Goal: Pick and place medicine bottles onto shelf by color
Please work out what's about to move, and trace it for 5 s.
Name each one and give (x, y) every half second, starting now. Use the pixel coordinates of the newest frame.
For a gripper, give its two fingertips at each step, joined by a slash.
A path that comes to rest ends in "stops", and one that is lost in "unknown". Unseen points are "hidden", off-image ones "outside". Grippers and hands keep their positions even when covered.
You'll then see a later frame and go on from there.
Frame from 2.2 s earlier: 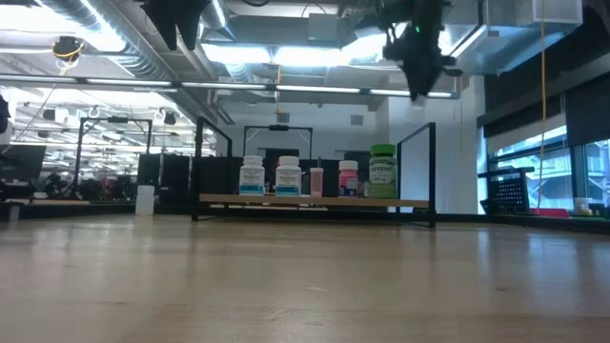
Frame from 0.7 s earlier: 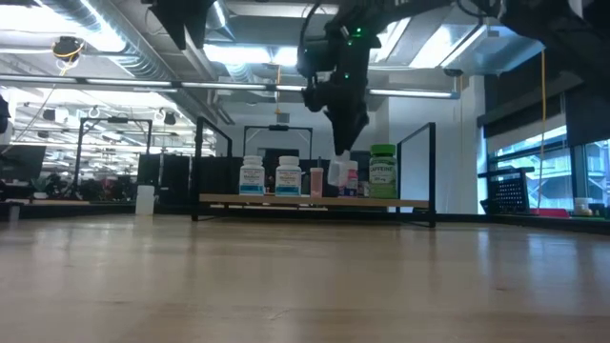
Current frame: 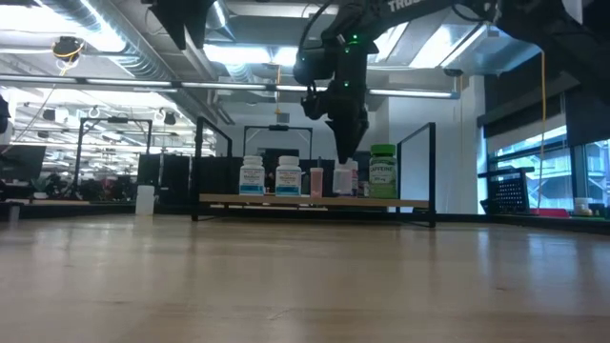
robot's left gripper: (186, 50)/(201, 48) (186, 50)/(201, 48) (185, 50)/(200, 48) (166, 40)/(179, 32) (148, 24)/(167, 12) (140, 56)/(162, 53) (139, 102)/(163, 102) (140, 132)/(162, 135) (142, 160)/(163, 163) (142, 178)/(162, 183) (138, 190)/(158, 196)
robot's right gripper: (342, 166)/(346, 167) (340, 167)/(344, 168) (338, 158)/(343, 160) (324, 99)/(331, 103) (329, 40)/(333, 47) (333, 18)/(333, 30) stops

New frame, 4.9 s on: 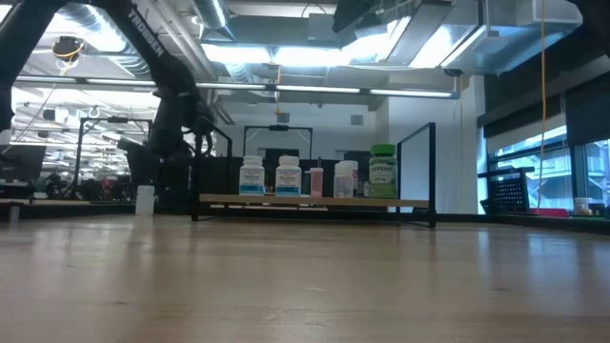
plain white bottle: (145, 200) (145, 200) (139, 197) (165, 130) (203, 65) (239, 67) (273, 117) (281, 169) (282, 174) stops
robot's left gripper: (138, 189)/(158, 194) (141, 191)/(155, 195) (140, 189)/(149, 192) (165, 125)/(173, 127) (203, 61)/(209, 59) (240, 59)/(243, 55) (274, 110)/(277, 108) (283, 160)/(286, 160) (283, 171)/(286, 171) stops
robot's right gripper: (335, 22)/(335, 33) (335, 22)/(334, 33) (335, 22)/(335, 33) (335, 22)/(335, 33) (336, 22)/(336, 33) (345, 7)/(346, 19) (350, 8)/(351, 21) stops

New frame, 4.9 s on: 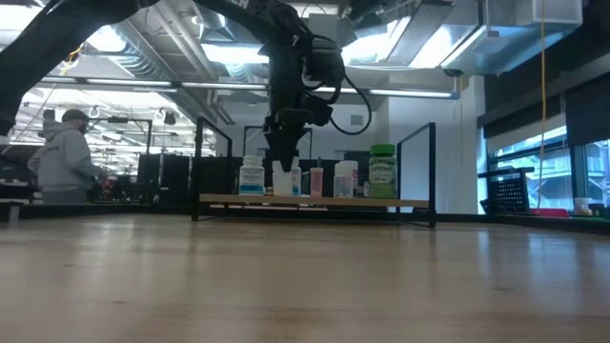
robot's left gripper: (284, 170)/(287, 171) (284, 170)/(287, 171) (285, 170)/(289, 171) (286, 170)/(290, 171) (286, 167)/(290, 169) (284, 141)/(288, 141) (252, 96)/(257, 92) (185, 56)/(195, 46) outside outside outside
robot's right gripper: (352, 7)/(352, 20) (347, 4)/(347, 18) outside/(341, 13) outside/(340, 13) outside/(340, 13) outside/(341, 13) outside/(340, 13) outside/(339, 13) outside/(339, 12) outside/(336, 10) outside

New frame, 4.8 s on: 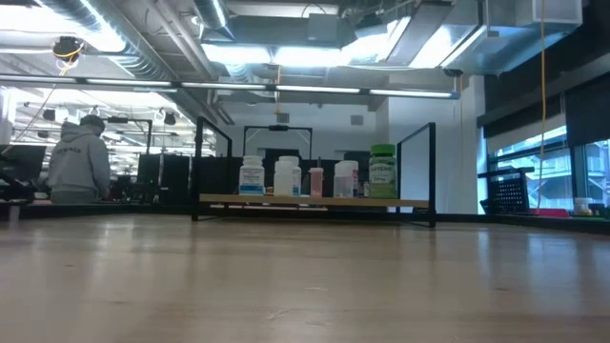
translucent pink-purple bottle: hidden hidden hidden hidden hidden hidden hidden hidden (5, 67) (162, 58) (215, 72)
robot's left gripper: outside outside outside outside outside outside outside outside outside (153, 55)/(155, 45) (218, 61)/(222, 55)

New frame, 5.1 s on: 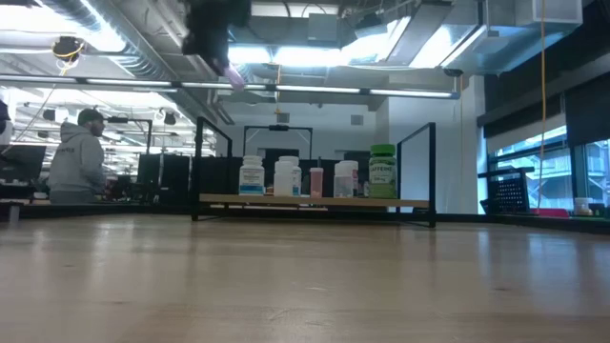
translucent pink-purple bottle: (230, 75) (233, 137) (233, 164) (236, 171) (236, 171) (234, 172) (235, 176) stops
robot's left gripper: (224, 72)/(227, 67) (231, 129)/(233, 126) (228, 159)/(230, 159) (231, 166)/(233, 165) (230, 165)/(232, 165) (227, 166)/(229, 166) (227, 171)/(229, 171) (228, 173)/(230, 172) (230, 173)/(232, 172) (238, 162)/(241, 162) (233, 160)/(237, 160)

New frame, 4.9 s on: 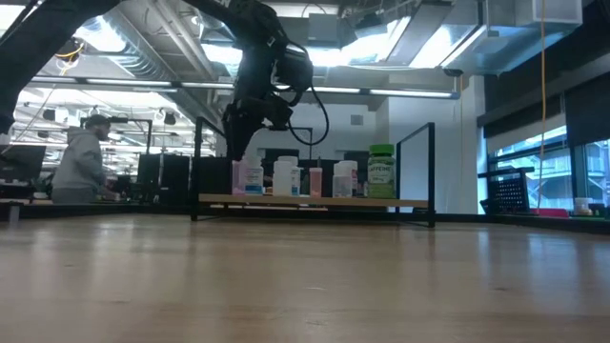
robot's left gripper: (233, 160)/(237, 160) (242, 139)/(245, 139) (232, 81)/(235, 78) (197, 3)/(197, 3) outside outside outside outside (133, 17)/(133, 17) (138, 28)/(138, 28) (147, 48)/(147, 48)

